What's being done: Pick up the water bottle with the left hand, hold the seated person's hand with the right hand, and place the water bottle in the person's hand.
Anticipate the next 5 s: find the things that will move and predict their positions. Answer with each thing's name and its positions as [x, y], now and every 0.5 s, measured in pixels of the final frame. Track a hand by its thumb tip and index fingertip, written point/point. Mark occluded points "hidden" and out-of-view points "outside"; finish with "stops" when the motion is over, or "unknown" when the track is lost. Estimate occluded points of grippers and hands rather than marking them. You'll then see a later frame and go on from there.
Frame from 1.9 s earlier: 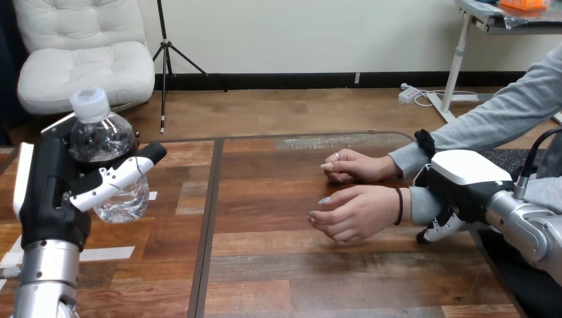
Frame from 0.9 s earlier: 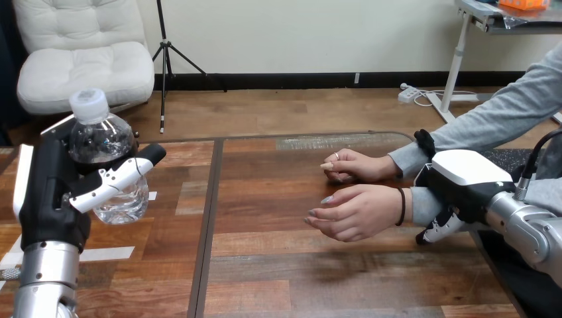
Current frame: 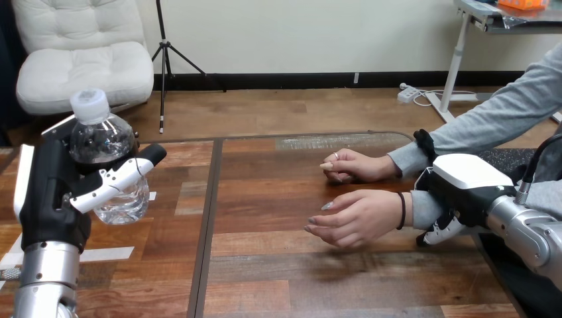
person's left hand with black wristband: [323, 207]/[310, 221] [323, 200]/[314, 221] [322, 193]/[318, 221] [322, 188]/[318, 220] [321, 188]/[315, 220] stops

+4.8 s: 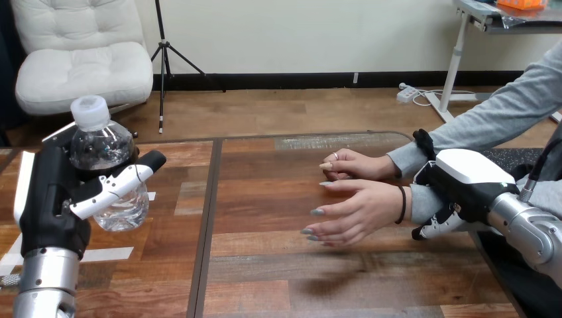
clear water bottle with black band: [106, 165] [106, 165] [106, 165] [107, 165] [109, 166] [112, 166] [114, 167] [116, 167] [117, 168] [125, 170] [135, 172]
left robot hand: [161, 157]/[133, 140] [161, 157]/[133, 140] [161, 157]/[133, 140] [161, 157]/[133, 140] [163, 158]/[134, 141] [165, 158]/[136, 142] [167, 159]/[138, 143] [168, 160]/[139, 144] [170, 160]/[141, 145] [177, 162]/[146, 145] [185, 165]/[155, 146]
right robot hand: [415, 234]/[414, 184] [415, 233]/[414, 184] [414, 233]/[414, 183] [413, 231]/[413, 181] [410, 228]/[411, 177] [405, 221]/[407, 169] [399, 215]/[403, 163] [395, 210]/[398, 160] [392, 208]/[395, 158] [388, 209]/[390, 159] [383, 211]/[385, 160]
person's left hand with black wristband: [321, 184]/[312, 212] [320, 184]/[312, 212] [319, 183]/[312, 212] [318, 180]/[310, 210] [316, 175]/[309, 207] [311, 166]/[304, 198] [305, 160]/[298, 192] [300, 155]/[293, 187] [297, 155]/[289, 187] [293, 159]/[285, 190] [288, 162]/[280, 194]

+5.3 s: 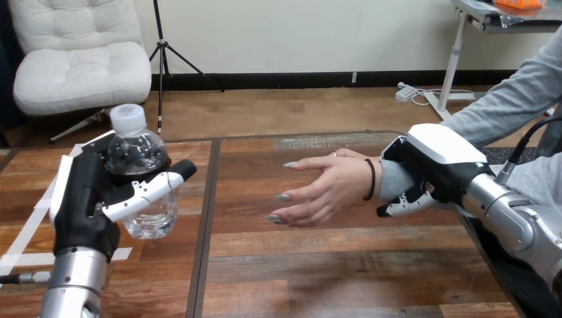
clear water bottle with black band: [140, 173] [156, 161] [173, 150] [191, 145] [209, 148] [227, 151] [244, 155] [258, 163] [266, 165] [270, 164] [271, 162]
left robot hand: [191, 167]/[160, 147] [206, 157]/[177, 137] [223, 148]/[194, 129] [239, 145]/[211, 125] [256, 149]/[227, 128] [273, 154]/[245, 130] [290, 159]/[263, 135] [303, 169]/[277, 142] [312, 173]/[287, 144] [315, 173]/[290, 145] [316, 170]/[291, 143]
right robot hand: [380, 212]/[382, 161] [373, 213]/[377, 163] [367, 215]/[372, 165] [364, 217]/[368, 166] [360, 218]/[363, 168] [356, 219]/[360, 169] [353, 221]/[356, 170] [351, 221]/[353, 170] stops
person's left hand with black wristband: [284, 164]/[278, 197] [278, 167]/[270, 200] [272, 170]/[264, 202] [268, 170]/[260, 203] [265, 171]/[258, 205] [264, 173]/[256, 206] [271, 177]/[263, 212] [279, 180]/[270, 217] [283, 179]/[274, 212] [284, 178]/[271, 208] [284, 178]/[268, 206]

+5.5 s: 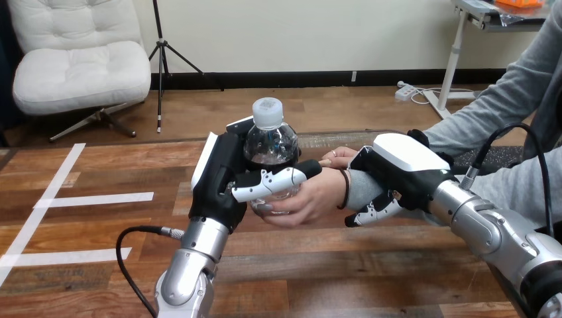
clear water bottle with black band: [272, 160] [276, 156] [279, 157] [282, 157] [285, 157] [286, 157] [284, 157] [284, 159] [282, 159] stops
left robot hand: [316, 167]/[292, 142] [321, 164]/[296, 139] [323, 165]/[300, 139] [326, 167]/[303, 139] [328, 168]/[306, 140] [329, 167]/[308, 138] [326, 169]/[310, 133] [319, 165]/[309, 124] [303, 148]/[295, 112] [274, 132]/[273, 96] [232, 122]/[246, 91]
right robot hand: [349, 221]/[352, 170] [350, 221]/[353, 170] [352, 221]/[355, 170] [354, 221]/[357, 170] [355, 221]/[359, 170] [357, 221]/[360, 170] [360, 223]/[362, 172] stops

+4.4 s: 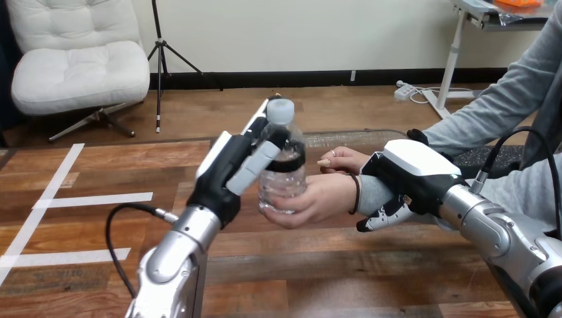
clear water bottle with black band: [281, 160] [280, 162] [280, 163] [281, 163] [284, 162] [287, 161] [289, 165] [290, 172] [292, 179] [300, 183] [303, 182]
left robot hand: [283, 134]/[278, 97] [241, 122]/[255, 91] [193, 124]/[209, 88] [157, 127]/[175, 87] [140, 134]/[159, 93] [123, 141]/[143, 99] [118, 143]/[141, 101] [122, 143]/[147, 101] [124, 143]/[152, 101] [125, 143]/[155, 101] [125, 143]/[160, 104]
right robot hand: [360, 226]/[364, 174] [360, 226]/[364, 174] [361, 226]/[364, 174] [357, 226]/[360, 173] [349, 224]/[351, 172] [340, 222]/[342, 171] [334, 213]/[337, 164] [329, 200]/[332, 153] [328, 187]/[330, 141] [341, 177]/[340, 129] [366, 170]/[357, 123]
person's left hand with black wristband: [290, 180]/[270, 199] [289, 181]/[271, 203] [289, 182]/[270, 203] [290, 182]/[270, 203] [292, 181]/[273, 199] [295, 181]/[275, 196] [299, 184]/[276, 199] [304, 190]/[275, 204] [310, 194]/[276, 211] [315, 196]/[280, 213] [316, 195]/[282, 211]

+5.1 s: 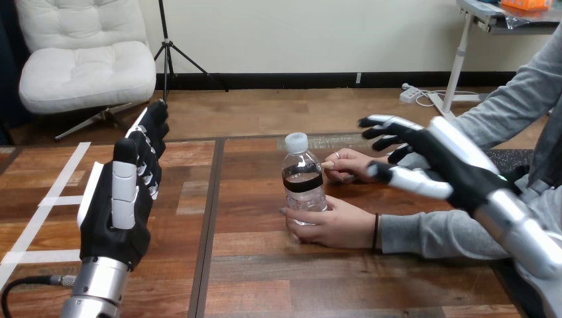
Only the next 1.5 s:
clear water bottle with black band: [304, 182] [305, 183] [312, 185] [321, 185]
left robot hand: [126, 143]/[161, 105] [126, 144]/[163, 108] [129, 151]/[168, 115] [136, 161]/[177, 126]
right robot hand: [371, 169]/[361, 122] [428, 148]/[386, 97] [471, 144]/[389, 103] [474, 155]/[387, 118]
person's left hand with black wristband: [316, 195]/[282, 210] [317, 195]/[283, 213] [324, 198]/[291, 216] [333, 199]/[299, 215]

